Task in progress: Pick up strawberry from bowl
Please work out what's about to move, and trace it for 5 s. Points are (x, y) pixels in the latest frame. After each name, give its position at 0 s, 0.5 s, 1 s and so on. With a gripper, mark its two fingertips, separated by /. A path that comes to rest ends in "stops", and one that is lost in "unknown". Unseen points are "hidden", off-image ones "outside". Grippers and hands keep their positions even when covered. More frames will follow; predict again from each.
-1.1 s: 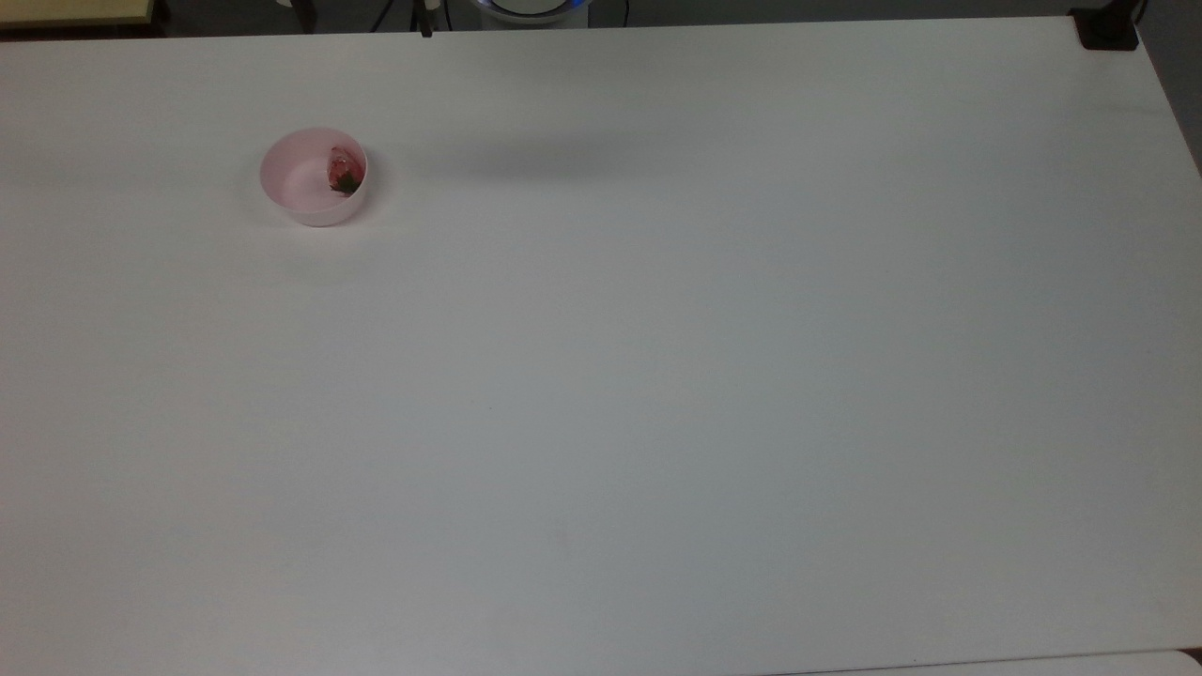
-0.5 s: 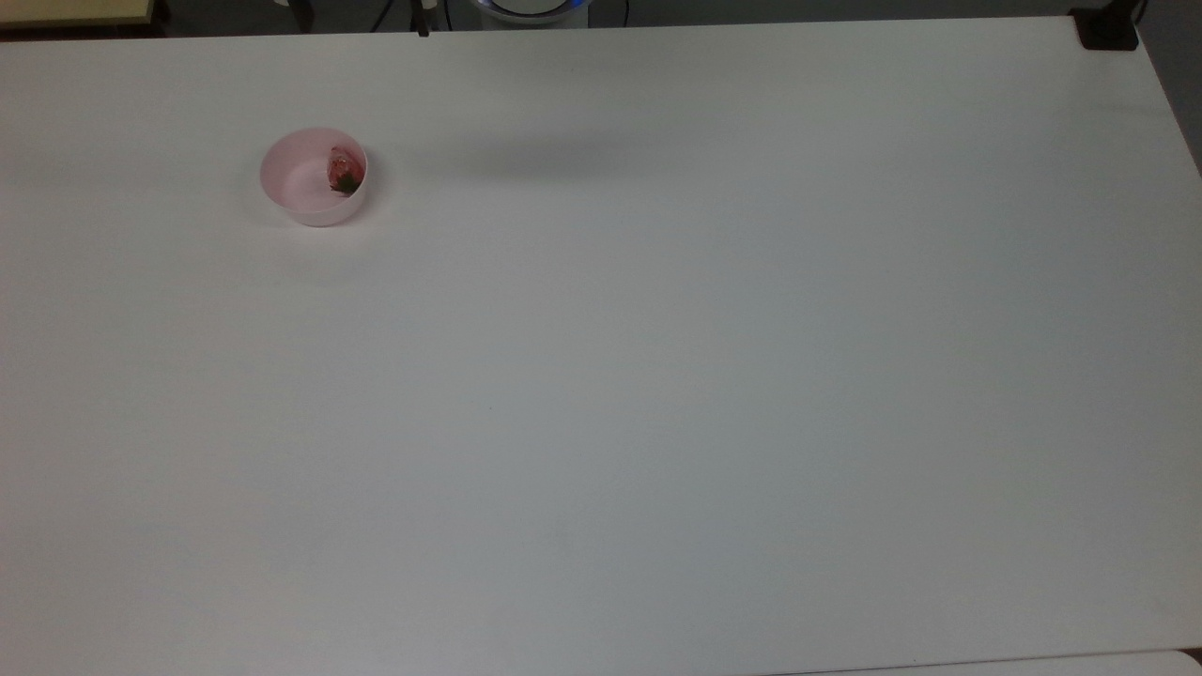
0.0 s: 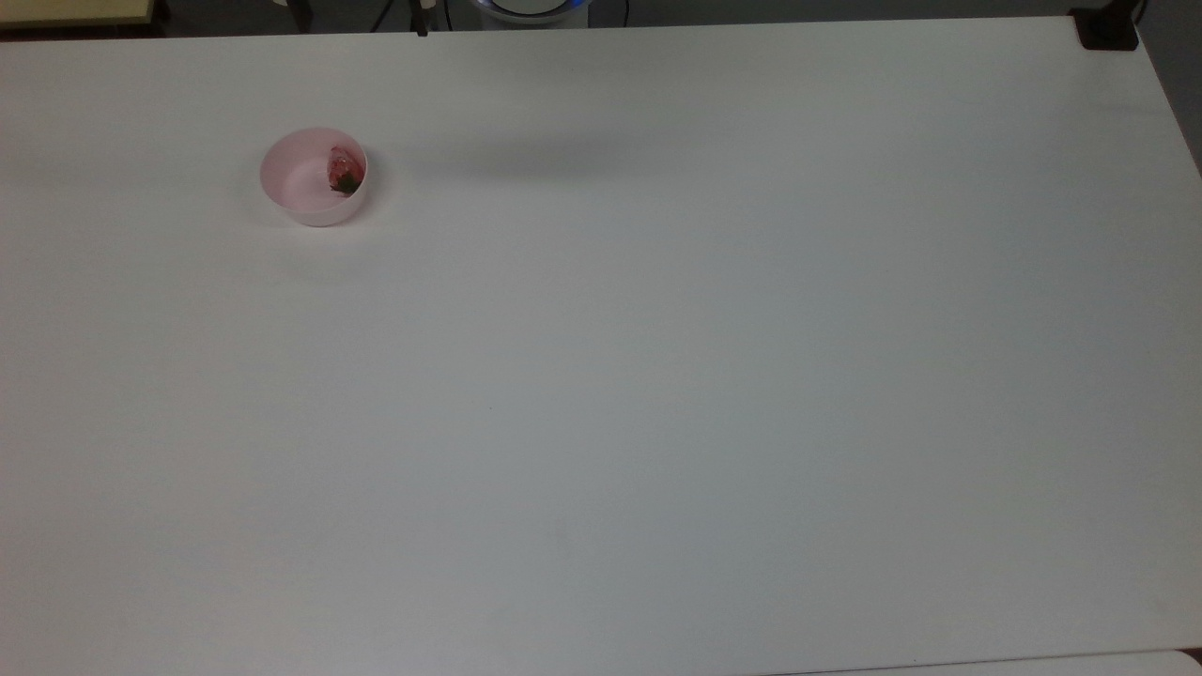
red strawberry with green leaves: (346, 171) (346, 171) (346, 171) (346, 171) (344, 172) (342, 173) (339, 177) (331, 183) (306, 164) (205, 116) (140, 132)
black robot gripper: (304, 32)/(423, 36) (236, 50)/(347, 25) (226, 120)/(311, 104) (264, 155)/(324, 147) (287, 163)/(342, 154) (295, 172)/(349, 163) (306, 180)/(355, 171) (315, 189)/(355, 183) (291, 170)/(332, 164) (187, 120)/(230, 118) (122, 136)/(167, 136)

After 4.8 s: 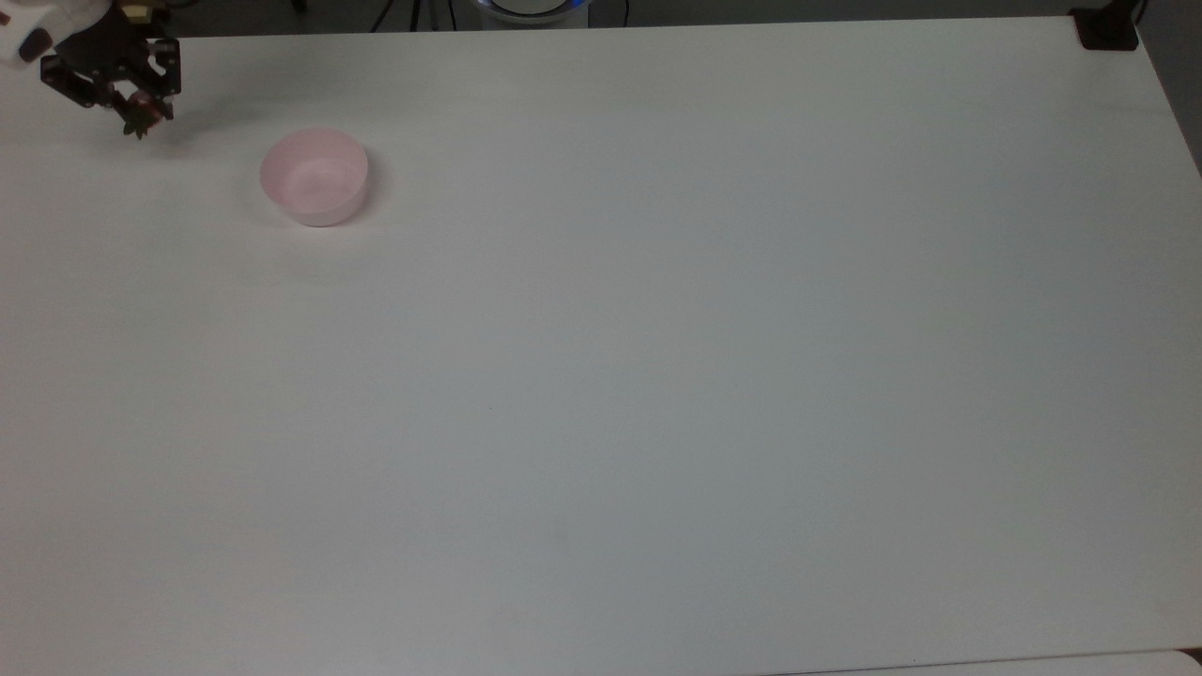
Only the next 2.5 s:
red strawberry with green leaves: (147, 115) (132, 157) stops
black robot gripper: (128, 118)/(171, 118) (115, 161)/(162, 161) (80, 131)/(167, 131) (213, 59)/(322, 61) (318, 32)/(438, 36) (347, 66)/(464, 69)

